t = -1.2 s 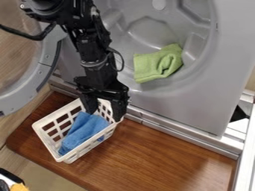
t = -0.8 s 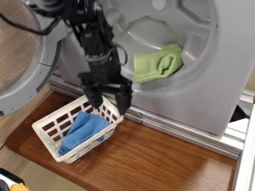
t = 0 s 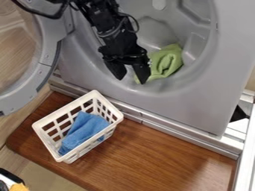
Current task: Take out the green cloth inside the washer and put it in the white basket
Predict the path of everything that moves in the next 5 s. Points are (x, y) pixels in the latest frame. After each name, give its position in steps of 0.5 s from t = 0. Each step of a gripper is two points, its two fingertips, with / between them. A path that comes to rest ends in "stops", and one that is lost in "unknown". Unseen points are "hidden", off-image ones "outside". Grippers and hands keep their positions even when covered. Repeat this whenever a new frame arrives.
green cloth: (158, 64) (158, 64) (157, 62) (156, 60) (152, 60) (128, 68) (101, 92) (82, 114) (82, 118) (83, 123) (83, 125)
black robot gripper: (120, 80)/(142, 84) (137, 71)/(158, 78) (148, 68)/(164, 75) (150, 68)/(160, 74) (145, 66)/(152, 71) (120, 70)/(127, 75) (93, 95)/(98, 100) (73, 118)/(78, 124) (71, 122)/(82, 129) (69, 125)/(85, 134) (69, 127)/(88, 138)

